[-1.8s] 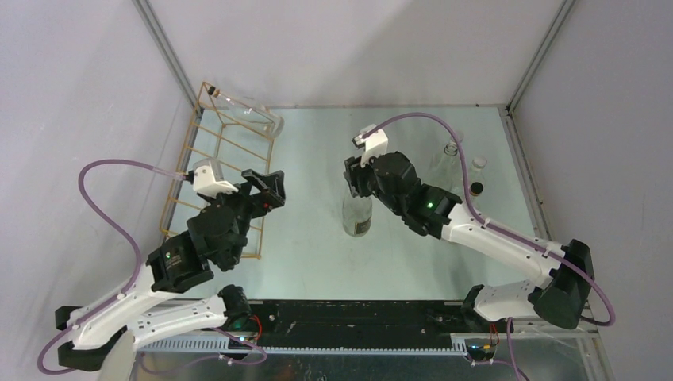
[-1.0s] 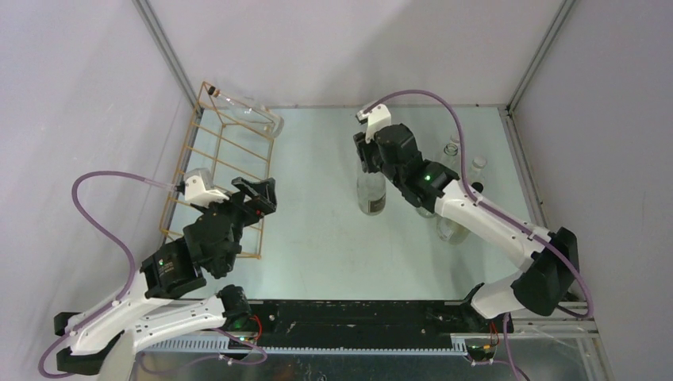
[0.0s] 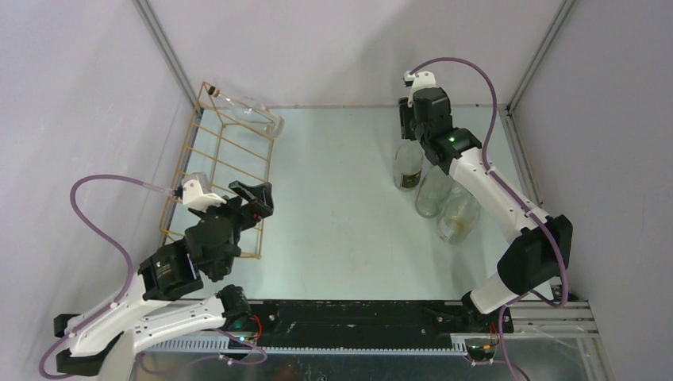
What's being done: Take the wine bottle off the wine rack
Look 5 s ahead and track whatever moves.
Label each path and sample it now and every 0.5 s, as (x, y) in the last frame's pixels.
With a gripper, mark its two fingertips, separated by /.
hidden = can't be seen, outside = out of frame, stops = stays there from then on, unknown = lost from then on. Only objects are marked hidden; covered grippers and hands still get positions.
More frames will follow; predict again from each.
robot's left gripper: (242, 196)/(269, 183) (244, 195)/(271, 183) (244, 196)/(272, 184) (245, 197)/(273, 185) (240, 190)/(270, 178) (253, 169)/(286, 159) (250, 153)/(280, 142) (233, 120)/(258, 104) (229, 107)/(252, 90) (225, 106)/(245, 87) (217, 107)/(234, 90)
robot's right gripper: (406, 121)/(417, 119) (419, 120)/(430, 119) (424, 123)/(434, 122) (424, 118)/(441, 118) (434, 100)/(459, 100) (423, 136)/(450, 127) (404, 191)/(429, 180) (389, 202)/(414, 193) stops

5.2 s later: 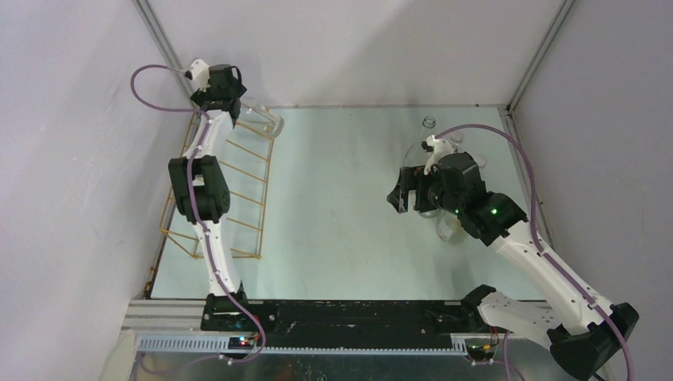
clear glass bottle with black cap and white label: (250, 114) (250, 114) (250, 114) (256, 114) (270, 114) (292, 123) (309, 133) (320, 144) (339, 168) (357, 196) (363, 202)
robot's left gripper: (215, 106)/(232, 88) (210, 102)/(224, 86) (215, 98)/(221, 90) (217, 97)/(223, 90) (248, 87)/(255, 83) (280, 91)/(288, 89) (302, 99)/(310, 98) (310, 108)/(319, 107) (338, 139)/(348, 139) (353, 165)/(362, 166) (356, 175)/(371, 177)
robot's right gripper: (389, 197)/(415, 193) (389, 199)/(414, 194) (389, 198)/(413, 193) (391, 197)/(416, 192) (398, 200)/(423, 194) (406, 204)/(433, 200) (411, 208)/(438, 203) stops

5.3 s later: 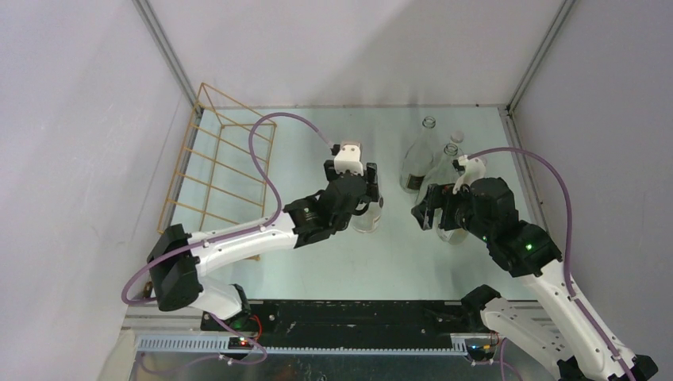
clear glass bottle with black cap and white label: (366, 204) (366, 204) (366, 204) (366, 204) (366, 204) (366, 203) (376, 198) (399, 187) stops
robot's left gripper: (350, 174)/(375, 175) (339, 169)/(372, 171) (317, 157)/(351, 158) (268, 182)/(299, 174) (263, 188)/(293, 179) (264, 191)/(293, 182) (264, 193)/(293, 183) (268, 194)/(297, 185) (267, 195)/(296, 186) (254, 191)/(285, 181) (216, 194)/(251, 185)
robot's right gripper: (414, 209)/(441, 205) (417, 204)/(446, 199) (394, 198)/(419, 185) (366, 195)/(390, 181) (361, 182)/(379, 173) (360, 176)/(369, 171) (370, 172)/(379, 168) (399, 157)/(409, 154) (402, 157)/(413, 155) (404, 148)/(433, 140) (426, 178)/(456, 167)

